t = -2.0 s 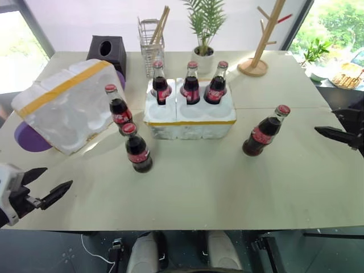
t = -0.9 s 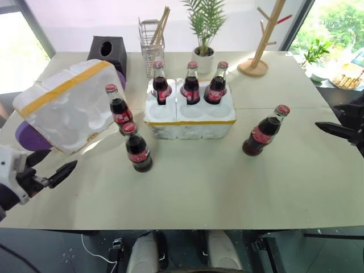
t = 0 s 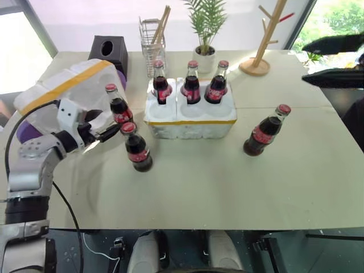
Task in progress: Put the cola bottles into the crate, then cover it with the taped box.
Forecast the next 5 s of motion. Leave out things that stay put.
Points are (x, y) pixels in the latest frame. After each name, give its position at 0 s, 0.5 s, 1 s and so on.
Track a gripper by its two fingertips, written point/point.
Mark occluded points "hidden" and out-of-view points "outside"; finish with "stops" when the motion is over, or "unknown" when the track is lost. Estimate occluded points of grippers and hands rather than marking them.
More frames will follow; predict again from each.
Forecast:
glass cola bottle: (119, 111) (121, 108) (126, 94) (132, 73) (155, 71) (162, 100) (163, 102) (165, 101) (165, 101) (163, 101) (169, 101)
glass cola bottle: (138, 150) (140, 148) (141, 147) (143, 146) (141, 147) (141, 147) (139, 147) (142, 146) (142, 146) (139, 146) (163, 100)
glass cola bottle: (265, 132) (267, 133) (269, 133) (272, 134) (270, 133) (270, 133) (268, 133) (270, 133) (270, 133) (268, 133) (275, 135)
white foam box with yellow tape: (71, 105) (72, 103) (74, 102) (76, 101) (73, 102) (73, 102) (71, 103) (76, 101) (76, 101) (73, 102) (80, 100)
left gripper: (103, 111)/(122, 125) (120, 104)/(131, 117) (127, 90)/(138, 103) (134, 71)/(147, 82) (155, 66)/(167, 80) (157, 83)/(167, 103) (132, 75)/(145, 96) (113, 117)/(123, 143) (136, 133)/(146, 162) (147, 133)/(156, 150) (173, 89)/(186, 105)
right gripper: (301, 78)/(301, 49) (292, 82)/(294, 54) (290, 83)/(293, 57) (288, 86)/(294, 60) (289, 85)/(297, 60) (288, 86)/(296, 61) (281, 82)/(287, 55) (267, 85)/(269, 57) (263, 91)/(263, 63) (262, 94)/(260, 67) (263, 89)/(264, 61)

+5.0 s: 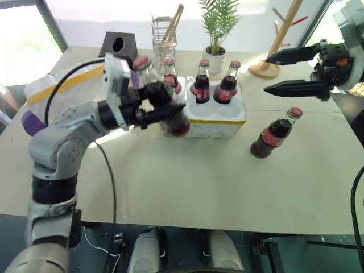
glass cola bottle: (169, 101) hidden (169, 101) (169, 101) (169, 101) (169, 101) (169, 101) (165, 101) (166, 101) (165, 101) (160, 101)
glass cola bottle: (163, 100) (195, 86) (205, 87) (202, 102) (202, 102) (201, 102) (201, 102) (197, 101) (199, 101) (197, 101) (192, 101)
glass cola bottle: (275, 135) (275, 135) (275, 135) (275, 135) (275, 135) (273, 134) (273, 134) (278, 103) (233, 88) (227, 102) (221, 101)
white foam box with yellow tape: (80, 100) (81, 100) (80, 100) (81, 100) (80, 100) (80, 100) (80, 100) (75, 102) (77, 101) (75, 101) (69, 104)
left gripper: (173, 89)/(186, 105) (203, 79)/(215, 88) (209, 80)/(222, 87) (217, 64)/(238, 78) (165, 55)/(173, 86) (170, 103)/(172, 134) (171, 101)/(175, 131) (172, 100)/(176, 130) (156, 98)/(164, 126) (126, 102)/(136, 128) (3, 122)/(24, 143)
right gripper: (263, 89)/(264, 61) (264, 93)/(267, 65) (263, 96)/(267, 69) (268, 94)/(275, 67) (329, 105)/(345, 86) (280, 139)/(301, 133) (257, 143)/(274, 135) (253, 107)/(271, 101) (211, 97)/(225, 90) (212, 106)/(226, 89) (276, 76)/(287, 47)

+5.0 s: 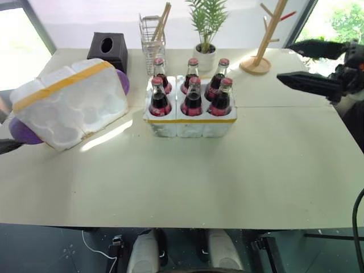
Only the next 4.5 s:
glass cola bottle: (160, 101) (163, 101) (163, 101) (164, 101) (165, 101) (168, 101) stops
glass cola bottle: (192, 101) (196, 101) (196, 101) (197, 101) (198, 102) (201, 102) (201, 102) (201, 102) (200, 102) hidden
glass cola bottle: (221, 101) (226, 102) (225, 102) (226, 102) (227, 102) (230, 103) (230, 103) (230, 103) (229, 103) hidden
white foam box with yellow tape: (69, 104) (73, 102) (74, 100) (104, 86) (156, 64) (197, 43) (201, 51) (205, 60) (205, 71) (204, 81)
left gripper: (3, 122)/(24, 143) (4, 113)/(25, 131) (34, 115)/(45, 133) (63, 101)/(70, 113) (99, 69)/(106, 82) (128, 50)/(135, 60) (129, 44)/(136, 56) (133, 44)/(140, 57) (142, 61)/(148, 72) (151, 67)/(158, 85)
right gripper: (276, 76)/(287, 47) (266, 82)/(278, 56) (269, 87)/(282, 61) (277, 92)/(291, 67) (285, 99)/(300, 77) (291, 105)/(308, 86) (289, 106)/(306, 88) (289, 106)/(306, 89) (289, 104)/(306, 87) (289, 103)/(307, 85)

